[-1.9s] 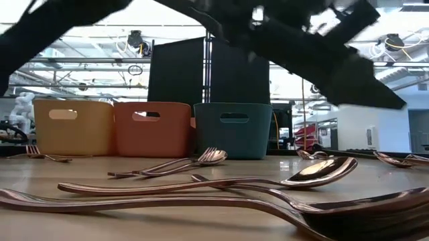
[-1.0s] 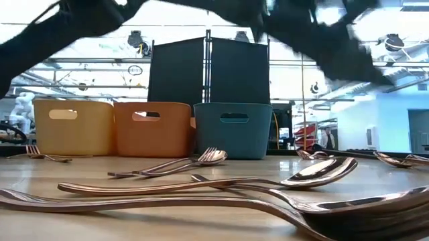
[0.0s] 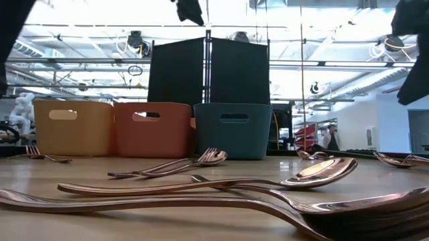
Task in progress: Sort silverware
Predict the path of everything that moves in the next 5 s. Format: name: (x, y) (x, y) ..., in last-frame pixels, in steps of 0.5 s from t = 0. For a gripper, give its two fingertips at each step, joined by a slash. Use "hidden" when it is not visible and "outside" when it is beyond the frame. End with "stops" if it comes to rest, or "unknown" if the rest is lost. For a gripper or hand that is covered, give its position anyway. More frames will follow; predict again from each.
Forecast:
copper knife: (417, 159) (417, 159) (417, 159) (399, 125) (369, 68) (324, 11) (260, 2) (250, 5) (250, 7) (252, 8) (219, 26)
robot's left gripper: (200, 24)/(199, 15) (183, 45)/(181, 37) (188, 51)/(186, 43) (190, 47)/(187, 38) (191, 44)/(188, 35) (214, 9)/outside outside outside outside outside outside
robot's right gripper: (400, 99)/(402, 103) (391, 121)/(394, 125) (405, 160)/(411, 160) (412, 175)/(415, 173) (376, 130)/(377, 131) outside outside outside outside outside outside/(273, 8)

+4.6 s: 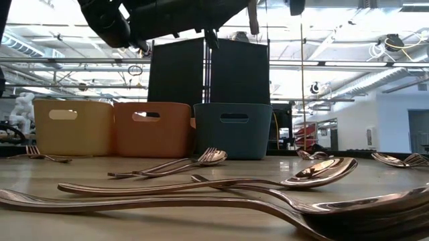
copper knife: (252, 8) (211, 30) (170, 52) (145, 66) hidden hidden hidden hidden hidden hidden hidden
robot's left gripper: outside (238, 3)/(238, 2) (184, 44)/(184, 44) (126, 83)/(126, 83) (96, 106)/(96, 106) (90, 124)/(94, 123) (112, 88)/(117, 87) (130, 46)/(132, 42) (165, 36)/(164, 29) (195, 33)/(192, 24) (234, 77)/(232, 68)
robot's right gripper: outside outside/(276, 19) (283, 60)/(286, 74) (277, 64)/(280, 76) (278, 63)/(280, 76) (278, 63)/(280, 76) (278, 62)/(280, 75) (270, 46)/(271, 60) (266, 35)/(268, 52) (285, 24)/(277, 50) (358, 73)/(346, 93)

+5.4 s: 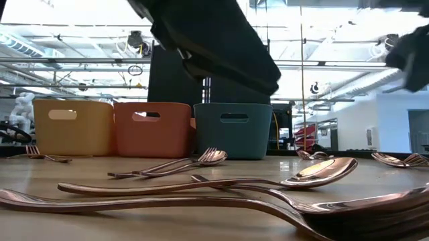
copper spoon: (216, 180) (216, 180) (216, 180) (224, 178) (243, 172) (225, 144) (198, 110) (177, 83) hidden hidden hidden
robot's left gripper: (273, 92)/(276, 84) (265, 159)/(271, 160) (259, 175)/(264, 177) (259, 184)/(264, 188) (274, 179)/(274, 179) (262, 81)/(262, 81) (211, 59)/(211, 59) (178, 94)/(178, 94) (169, 122)/(169, 122) (165, 129)/(167, 129) (177, 118)/(184, 115)
robot's right gripper: outside/(414, 88) outside outside outside outside outside outside outside outside/(428, 85) outside/(401, 87) outside/(400, 88)

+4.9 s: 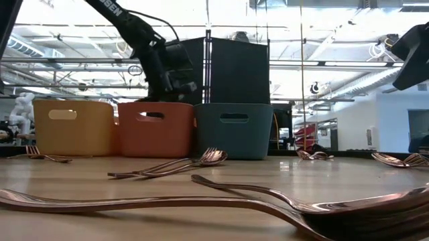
copper spoon: hidden hidden hidden hidden hidden hidden hidden hidden (3, 143) (13, 113) (76, 86)
robot's left gripper: (172, 123)/(179, 121) (206, 88)/(212, 84) (227, 67)/(232, 59) (106, 56)/(99, 43) outside outside outside outside outside outside (82, 90)/(82, 89)
robot's right gripper: outside/(398, 87) outside/(399, 89) (419, 78)/(390, 91) (413, 76)/(385, 88) (408, 51)/(375, 69) (419, 49)/(383, 72) outside/(392, 72) outside/(391, 72) outside/(391, 72) outside/(392, 72) outside/(397, 73)

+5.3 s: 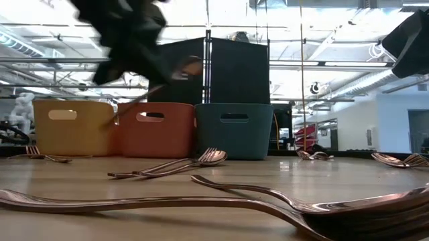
copper spoon: (156, 90) (179, 58) (173, 100) hidden hidden hidden hidden hidden hidden hidden hidden
robot's left gripper: (173, 85)/(173, 84) (185, 57)/(185, 56) (175, 103)/(175, 102) (172, 121)/(174, 120) (181, 98)/(186, 95) (222, 72)/(226, 68) (238, 70)/(240, 66) (202, 28)/(203, 23) (200, 33)/(201, 30) stops
robot's right gripper: outside/(398, 73) outside/(394, 85) (377, 85)/(351, 92) (325, 72)/(314, 78) (322, 76)/(312, 79) (316, 62)/(316, 65) (314, 105)/(327, 104) (308, 128)/(322, 128) (304, 149)/(319, 149) (308, 155)/(323, 155) (315, 158)/(317, 158)

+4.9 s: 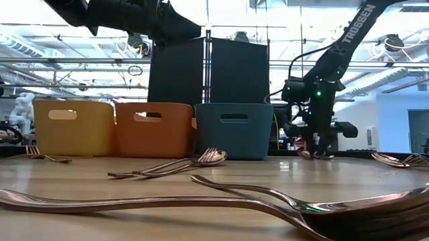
copper spoon: (315, 155) (314, 142) (286, 87) (255, 33) (246, 27) (236, 22) (233, 21) (225, 31) (181, 68) (154, 97) hidden
copper fork: (314, 156) (333, 157) (337, 157) stops
robot's left gripper: (200, 33)/(201, 29) (200, 31)/(201, 27) (218, 35)/(219, 30) (236, 31)/(237, 24) (237, 24)/(237, 17) (237, 22)/(236, 14) (237, 20)/(237, 19) (234, 31)/(234, 31) (180, 74)/(180, 74) (152, 100)/(152, 100) (155, 115)/(157, 114)
robot's right gripper: (314, 158)/(319, 158) (313, 147)/(313, 147) (278, 90)/(278, 90) (243, 21)/(244, 22) (228, 17)/(228, 18) (225, 14)/(225, 14) (224, 15)/(225, 16) (237, 17)/(241, 26) (254, 48)/(258, 56) (254, 65)/(257, 69) (256, 68)/(259, 72)

